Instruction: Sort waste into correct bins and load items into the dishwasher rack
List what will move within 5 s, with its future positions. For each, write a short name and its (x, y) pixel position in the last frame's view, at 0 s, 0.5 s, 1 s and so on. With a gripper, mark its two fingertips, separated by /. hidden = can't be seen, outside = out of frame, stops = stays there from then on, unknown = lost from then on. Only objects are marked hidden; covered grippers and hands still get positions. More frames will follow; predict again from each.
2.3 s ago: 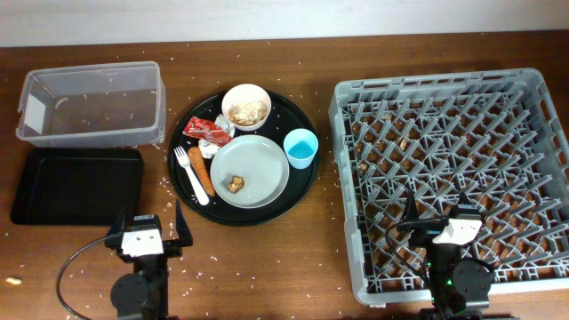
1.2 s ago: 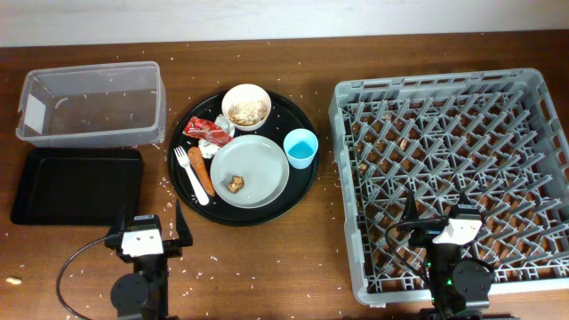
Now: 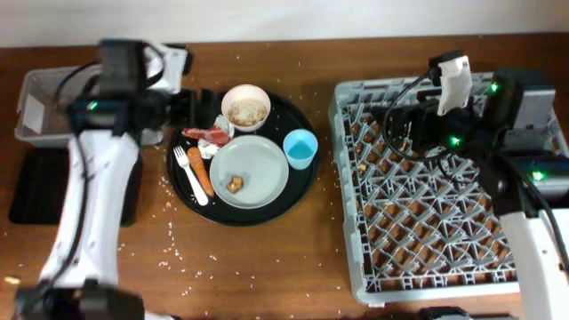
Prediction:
light blue cup: (300, 148) (274, 95) (263, 65) (327, 81) (408, 110) (397, 132) (391, 146) stops
pink bowl: (246, 107) (246, 107) (246, 107) (246, 107) (246, 107) (246, 107) (246, 107) (244, 107) (232, 105) (164, 137) (90, 178)
rice leftovers: (247, 111) (247, 111) (247, 111) (247, 111) (247, 111) (247, 111) (247, 111) hidden hidden hidden (69, 204)
robot's left gripper: (161, 99)/(207, 104) (283, 136)/(287, 138) (249, 63)/(249, 63) (256, 73)/(262, 70) (193, 84)/(216, 85) (194, 87)/(217, 88) (264, 98)/(281, 107) (270, 112)/(278, 117) (256, 108)/(257, 108) (171, 119)/(171, 119) (106, 169)/(106, 169)
robot's right gripper: (376, 109)/(419, 95) (367, 118)/(405, 108) (294, 80)/(302, 58) (303, 71)/(308, 60) (386, 140)/(412, 139) (364, 89)/(408, 90) (354, 88)/(392, 92) (364, 92)/(402, 97) (364, 95)/(403, 100) (365, 102)/(404, 107) (365, 103)/(404, 107)

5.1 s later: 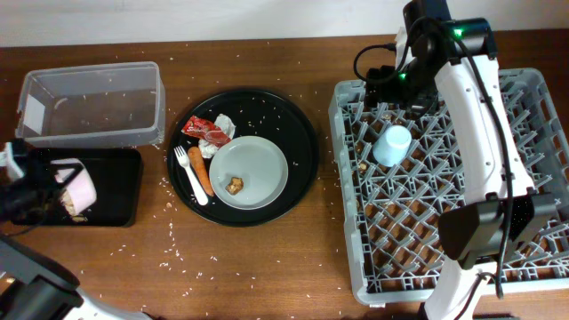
pink bowl: (76, 186) (59, 163) (53, 169) hidden hidden (260, 118) (260, 118) (360, 91) (474, 74) (475, 110) (469, 100)
rice leftovers: (69, 204) (78, 200) (81, 196) stops
robot's left gripper: (86, 167)/(86, 167) (50, 146)/(50, 146) (42, 151)/(42, 151) (107, 100)/(107, 100) (282, 125)/(282, 125) (171, 74)/(205, 68) (131, 89)/(165, 78) (129, 90)/(163, 78) (128, 87)/(163, 76) (127, 80)/(161, 68) (126, 74)/(161, 63)
robot's right gripper: (365, 103)/(404, 107) (366, 104)/(405, 108) (366, 106)/(405, 110) (367, 110)/(406, 112) (366, 108)/(406, 110) (296, 96)/(330, 94) (270, 124)/(292, 126) (290, 117)/(291, 117) (495, 52)/(495, 52) (495, 92)/(495, 92) (474, 94)/(474, 94)

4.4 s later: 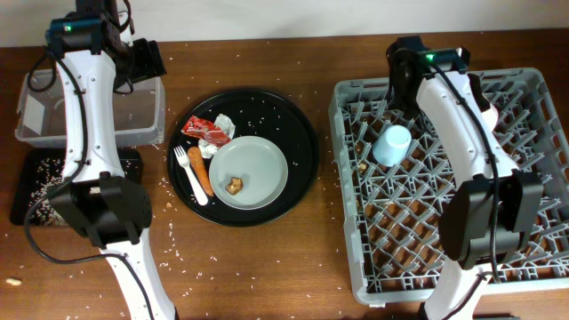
pink bowl: (477, 113) (470, 99) (465, 105) (461, 112) (455, 117) (433, 130) (429, 133) stops
red wrapper: (205, 131) (205, 131) (205, 131) (205, 131) (205, 131) (205, 131) (205, 131) (204, 132) (185, 130) (105, 119) (88, 122)
crumpled white napkin: (217, 135) (217, 135) (217, 135) (217, 135) (217, 135) (217, 135) (217, 135) (215, 138) (196, 132) (132, 97) (135, 103)
robot's left gripper: (127, 80)/(161, 69) (126, 76)/(161, 64) (126, 74)/(160, 62) (126, 74)/(160, 63) (126, 74)/(160, 62) (126, 76)/(161, 64) (191, 105)/(217, 111) (204, 135)/(233, 136) (211, 95)/(211, 95) (102, 83)/(144, 75) (157, 132)/(204, 130)
robot's right gripper: (486, 106)/(486, 106) (477, 87)/(477, 87) (478, 97)/(478, 97) (463, 96)/(463, 96) (460, 97)/(460, 97) (399, 103)/(427, 82) (332, 107)/(375, 97) (355, 114)/(398, 110) stops

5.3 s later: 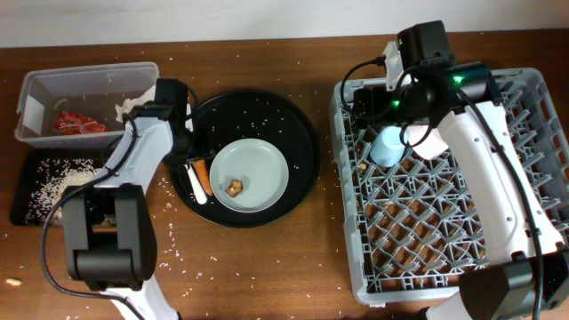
grey plate: (249, 175) (250, 176) (252, 176) (252, 176) (252, 176) (252, 176) (252, 176) (247, 172) (239, 165) (234, 161) (230, 152)
orange carrot: (201, 171) (201, 171) (177, 176) (133, 185) (95, 194) stops
brown food scrap: (234, 188) (235, 188) (236, 188) (236, 188) (236, 188) (236, 188) (236, 188) (231, 184) (221, 176) hidden hidden
white plastic fork: (191, 173) (190, 175) (189, 177) (189, 177) (189, 177) (189, 177) (189, 177) hidden hidden (178, 164) (178, 162)
round black tray: (245, 158) (245, 158) (245, 158) (245, 158) (245, 158) (245, 158) (245, 158) (242, 156) (237, 151) (234, 148) (234, 146)
robot's left gripper: (187, 158)/(210, 151) (192, 165)/(211, 159) (191, 137)/(201, 135) (28, 175)/(39, 166) (67, 200)/(90, 175) (236, 134)/(264, 149) (283, 165)/(296, 175) (266, 166)/(278, 176) (217, 142)/(231, 149) (269, 155)/(282, 165) (267, 164)/(267, 164)

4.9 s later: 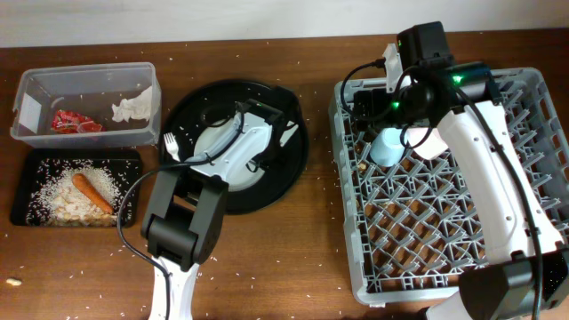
grey plate: (231, 155) (222, 132) (124, 136) (117, 145) (161, 148) (206, 152) (233, 155) (236, 156) (238, 158) (397, 76) hidden
brown food scrap: hidden hidden hidden (108, 164) (115, 174) (122, 184) (126, 190) stops
robot's left gripper: (268, 164)/(270, 165) (260, 144)/(260, 144) (172, 128)/(172, 128) (134, 132)/(134, 132) (111, 121)/(111, 121) (271, 136)/(271, 136) (239, 128)/(268, 139) (163, 93)/(199, 90) (162, 96)/(202, 93) (160, 91)/(200, 88) (166, 83)/(205, 80)
robot's right gripper: (355, 117)/(398, 114) (355, 116)/(398, 114) (353, 111)/(397, 108) (354, 112)/(398, 109) (354, 114)/(398, 111) (352, 114)/(395, 111) (336, 91)/(377, 87) (258, 151)/(277, 152) (276, 155)/(276, 155) (450, 81)/(450, 81) outside

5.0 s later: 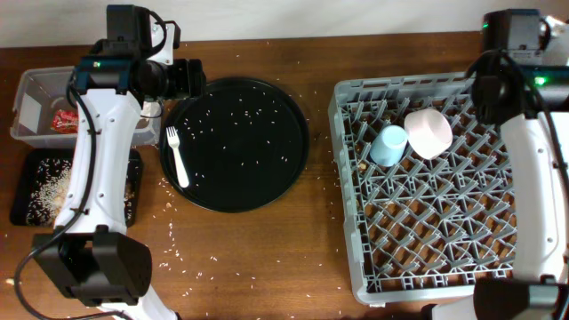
grey plate: hidden (508, 109) (503, 111) (517, 120) (527, 129) (520, 141) (512, 153) (517, 155) stops
white plastic fork: (178, 157) (178, 157) (178, 157) (178, 157) (178, 157) (178, 157) (178, 157) (178, 157) (178, 157) (179, 156) (187, 151)
robot's left gripper: (166, 83)/(205, 80) (166, 81)/(205, 78) (166, 81)/(205, 78) (164, 82)/(207, 79) (163, 82)/(207, 79) (163, 82)/(207, 79) (163, 82)/(207, 79) (163, 82)/(207, 79) (86, 85)/(133, 71) (54, 118)/(100, 95) (55, 121)/(102, 97)
robot's right gripper: outside (539, 85)/(539, 85) (506, 89)/(536, 85) (526, 114)/outside (540, 166)/(555, 194) (524, 161)/(529, 169) (530, 147)/(530, 147) (443, 110)/(466, 113) (240, 112)/(266, 105) (174, 171)/(194, 155) (231, 148)/(235, 147)

